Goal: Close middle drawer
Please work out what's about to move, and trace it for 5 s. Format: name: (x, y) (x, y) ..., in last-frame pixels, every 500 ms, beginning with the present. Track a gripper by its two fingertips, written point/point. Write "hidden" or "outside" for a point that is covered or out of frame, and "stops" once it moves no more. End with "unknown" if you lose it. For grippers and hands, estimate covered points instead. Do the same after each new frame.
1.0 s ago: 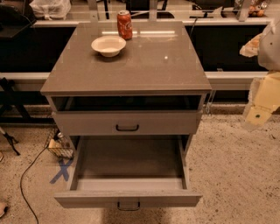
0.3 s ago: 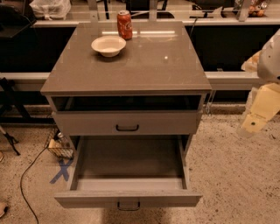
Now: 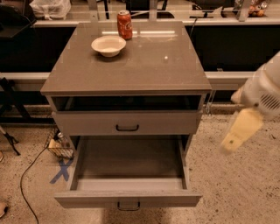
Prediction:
grey drawer with black handle: (129, 173) (129, 173) (129, 173) (129, 173) (129, 173) (129, 173) (129, 173) (129, 171) (129, 163) stops
robot gripper: (225, 153)/(221, 147) (197, 175)/(193, 169) (180, 185)/(177, 178) (178, 194)/(175, 187) (176, 203)/(173, 197) (176, 211)/(173, 205) (178, 217)/(177, 210) (173, 212)/(172, 206) (172, 205)/(171, 197) (172, 202)/(170, 195) (170, 195)/(168, 189)

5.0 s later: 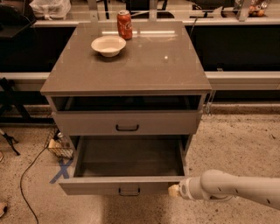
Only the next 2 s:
grey drawer with black handle: (129, 163) (130, 155) (130, 147) (130, 141) (130, 140)
robot gripper: (170, 195)/(168, 189) (168, 183)/(166, 176) (162, 170)/(161, 164) (159, 166)/(157, 160) (148, 154)/(146, 149)

